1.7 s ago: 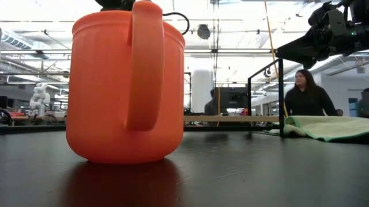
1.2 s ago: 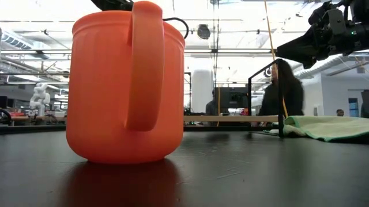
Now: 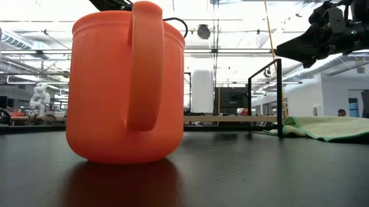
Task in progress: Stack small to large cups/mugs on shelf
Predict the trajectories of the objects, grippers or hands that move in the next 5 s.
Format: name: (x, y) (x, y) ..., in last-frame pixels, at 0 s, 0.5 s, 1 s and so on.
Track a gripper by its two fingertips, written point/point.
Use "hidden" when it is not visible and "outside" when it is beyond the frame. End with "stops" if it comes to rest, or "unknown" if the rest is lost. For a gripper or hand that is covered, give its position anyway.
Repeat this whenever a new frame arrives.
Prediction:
left gripper: (129, 89)/(144, 89) (130, 81)/(145, 81) (141, 37)/(156, 36) (127, 28)/(139, 24) (110, 45)/(120, 41) (101, 60)/(110, 57) (98, 66)/(107, 62) (98, 67)/(106, 63) (98, 67)/(106, 64) (98, 69)/(106, 66) (98, 71)/(106, 68)
right gripper: (276, 53)/(276, 48) (276, 53)/(276, 48) (276, 53)/(276, 48) (275, 55)/(276, 50) (275, 56)/(276, 51) (275, 48)/(276, 44) (273, 36)/(275, 32) (271, 32)/(273, 28) (269, 30)/(271, 26) (256, 18)/(259, 14) (234, 4)/(237, 1)

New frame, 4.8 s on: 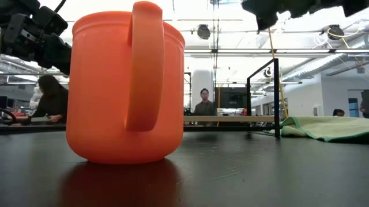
left gripper: (98, 71)/(106, 68) (98, 71)/(106, 68) (98, 69)/(106, 66) (98, 68)/(106, 64) (98, 68)/(106, 64) (98, 67)/(106, 63) (98, 62)/(106, 59) (97, 54)/(105, 50) (95, 44)/(104, 40) (98, 34)/(106, 29) (101, 23)/(108, 19)
right gripper: (242, 7)/(244, 2) (222, 0)/(226, 0) (189, 9)/(192, 5) (177, 14)/(176, 9) (160, 21)/(162, 16) (152, 11)/(155, 6) outside outside (265, 2)/(269, 0) (270, 8)/(274, 5) (277, 16)/(280, 12)

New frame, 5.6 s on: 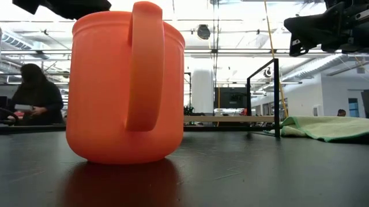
orange mug: (126, 86) (126, 86) (126, 86) (126, 86) (126, 86) (126, 86) (110, 82) (90, 78) (114, 55) (142, 33) (146, 29)
left gripper: (105, 10)/(111, 6) outside (120, 19)/(138, 16) (126, 28)/(146, 22) (121, 37)/(143, 33) (116, 47)/(139, 44) (112, 47)/(133, 44) (108, 44)/(125, 41) (117, 26)/(132, 23) (129, 9)/(140, 6) (134, 10)/(144, 6)

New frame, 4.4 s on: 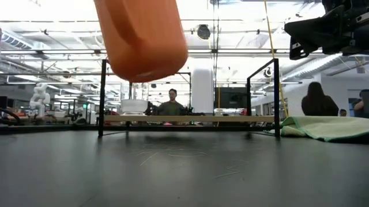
orange mug: (141, 33) (145, 29) (150, 26) (156, 22) (168, 26) (175, 52) (175, 68) (177, 74) (180, 81) (182, 87) (183, 91)
left gripper: (128, 9)/(140, 6) (133, 10)/(143, 6) (137, 11)/(147, 7) (144, 12)/(153, 7) (158, 18)/(166, 13) (168, 45)/(175, 42) (170, 60)/(177, 58) (173, 65)/(180, 64) (176, 72)/(183, 71) (178, 79)/(185, 78) (180, 82)/(186, 81)

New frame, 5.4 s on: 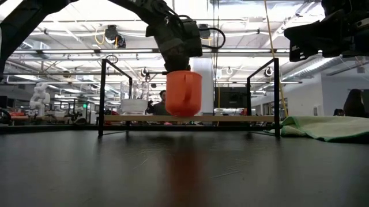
left gripper: (180, 84)/(187, 83) (181, 86)/(188, 85) (182, 87)/(188, 86) (181, 88)/(187, 87) (180, 90)/(187, 89) (180, 91)/(188, 90) (181, 86)/(190, 85) (183, 66)/(190, 66) (179, 50)/(184, 50) (151, 47)/(156, 45) (123, 44)/(128, 41)

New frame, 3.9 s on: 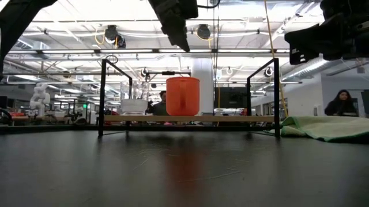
left gripper: (184, 51)/(189, 51) (156, 48)/(161, 46) (128, 45)/(134, 42) (111, 55)/(115, 52) (107, 65)/(111, 62) (105, 72)/(108, 69) (104, 72)/(108, 70) (100, 68)/(103, 66) (79, 48)/(83, 44) (55, 42)/(60, 37) (31, 41)/(37, 35)
right gripper: (285, 39)/(287, 34) (285, 39)/(287, 35) (285, 40)/(287, 36) (285, 41)/(287, 36) (285, 40)/(287, 35) (284, 40)/(287, 35) (283, 30)/(288, 24) (280, 26)/(291, 17) (280, 29)/(291, 21) (280, 31)/(291, 23) (280, 33)/(291, 24)

